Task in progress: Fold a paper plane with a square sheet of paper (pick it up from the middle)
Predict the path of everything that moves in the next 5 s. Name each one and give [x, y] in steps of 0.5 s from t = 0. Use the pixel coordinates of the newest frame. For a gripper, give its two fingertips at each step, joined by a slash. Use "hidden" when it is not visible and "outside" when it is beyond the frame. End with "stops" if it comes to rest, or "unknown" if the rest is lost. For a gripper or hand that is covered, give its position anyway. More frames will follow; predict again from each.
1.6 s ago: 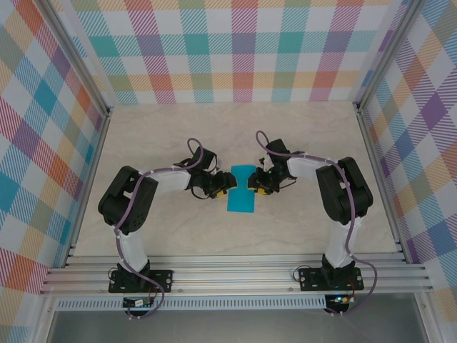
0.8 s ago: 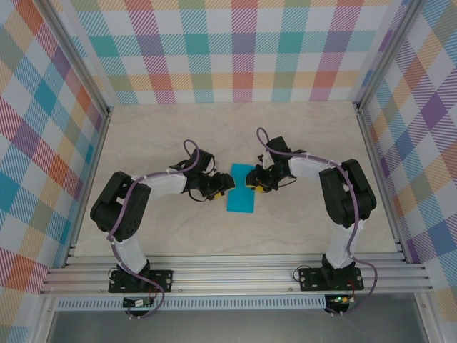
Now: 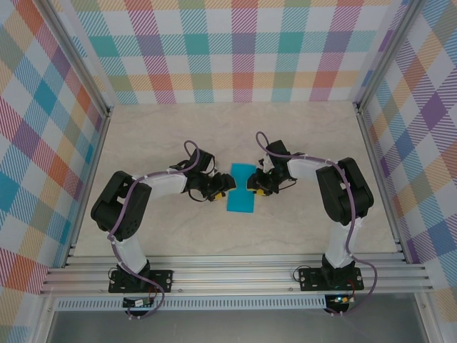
robot's left gripper: [225, 195]/[235, 188] [226, 205]/[236, 197] [228, 205]/[238, 198] [232, 200]/[241, 193] [233, 192]/[237, 188] [236, 187]/[238, 185] [237, 187]/[238, 186] [237, 187]/[239, 186] [230, 191]/[237, 186] [224, 190]/[230, 186] [232, 204]/[234, 203]
robot's right gripper: [247, 190]/[253, 192] [247, 190]/[253, 192] [247, 190]/[253, 192] [247, 190]/[253, 192] [248, 183]/[255, 186] [229, 204]/[241, 200] [229, 208]/[241, 201] [233, 204]/[239, 201] [239, 199]/[240, 198] [246, 193]/[247, 193] [248, 195]/[249, 195]

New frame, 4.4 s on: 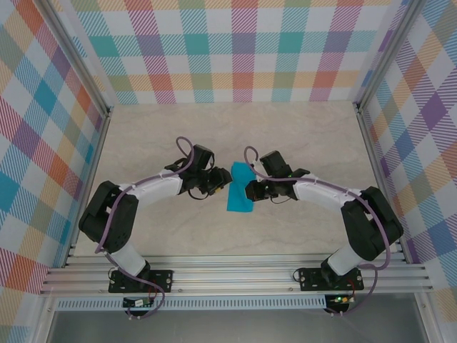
robot's left gripper: [223, 187]/[230, 181] [232, 202]/[234, 201] [230, 206]/[231, 205] [225, 205]/[227, 205] [225, 205]/[227, 205] [224, 205]/[226, 205] [224, 206]/[226, 205] [224, 206]/[226, 205] [228, 194]/[228, 194] [237, 189]/[237, 189] [237, 193]/[237, 193]

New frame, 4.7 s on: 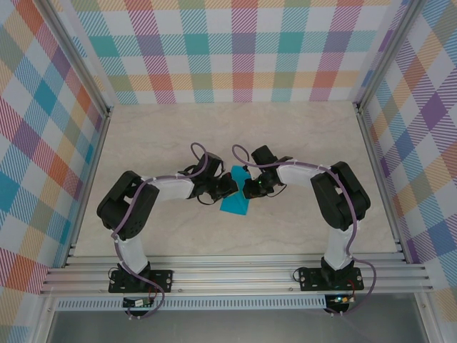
robot's right gripper: [246, 196]/[248, 196] [245, 196]/[248, 195] [245, 186]/[249, 186] [238, 202]/[238, 202] [236, 203]/[237, 203] [238, 206]/[239, 206] [239, 206]/[240, 206] [242, 210]/[243, 210] [238, 210]/[238, 210] [240, 214]/[240, 214] [238, 210]/[239, 210]

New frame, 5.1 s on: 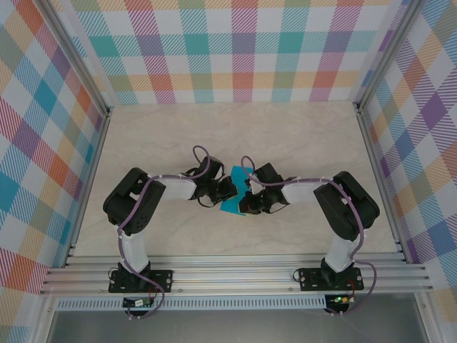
robot's left gripper: [237, 194]/[237, 194] [237, 195]/[237, 195] [237, 195]/[237, 195] [237, 195]/[237, 195] [238, 198]/[238, 198] [237, 197]/[237, 197] [235, 194]/[235, 194] [228, 184]/[228, 184] [229, 179]/[229, 178] [236, 193]/[237, 193] [236, 193]/[236, 193]

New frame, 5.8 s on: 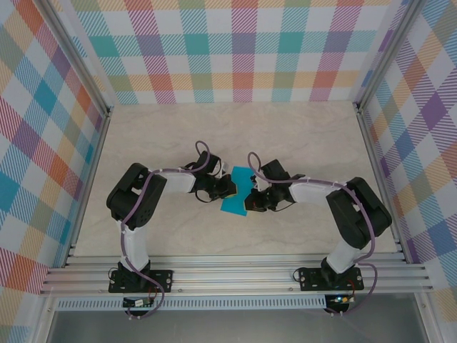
folded turquoise paper: [239, 191] [239, 191] [239, 191] [239, 191] [239, 191] [239, 191] [237, 190] [251, 178] [264, 169] [251, 188] [248, 191]
robot's left gripper: [236, 193]/[236, 193] [236, 194]/[236, 194] [236, 193]/[236, 193] [236, 193]/[236, 193] [236, 193]/[236, 193] [236, 193]/[236, 193] [235, 192]/[235, 191] [222, 180]/[224, 179] [190, 179]/[194, 177] [183, 184]/[188, 181] [199, 186]/[204, 184]
robot's right gripper: [245, 209]/[245, 209] [243, 215]/[243, 215] [250, 206]/[254, 207] [248, 193]/[254, 196] [246, 193]/[251, 197] [244, 192]/[249, 195] [242, 191]/[246, 194] [245, 187]/[246, 187] [277, 170]/[277, 170] [241, 192]/[247, 190] [247, 194]/[250, 194]

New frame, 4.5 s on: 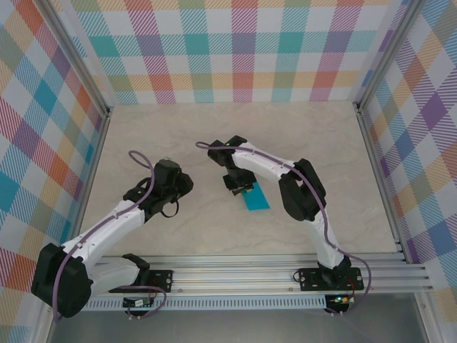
robot's left gripper: [183, 184]/[188, 181] [199, 186]/[203, 184] [229, 180]/[233, 179] [238, 183]/[241, 182] [236, 190]/[240, 188] [235, 190]/[239, 189] [236, 190]/[239, 189] [236, 190]/[239, 189] [236, 190]/[239, 189] [237, 190]/[239, 190] [235, 189]/[243, 188]
robot's right gripper: [242, 192]/[248, 190] [246, 194]/[250, 194] [244, 205]/[246, 206] [247, 193]/[251, 195] [259, 196]/[264, 199] [257, 201]/[263, 204] [255, 202]/[261, 205] [255, 194]/[262, 197] [253, 197]/[259, 199] [254, 191]/[258, 194] [255, 190]/[255, 191]

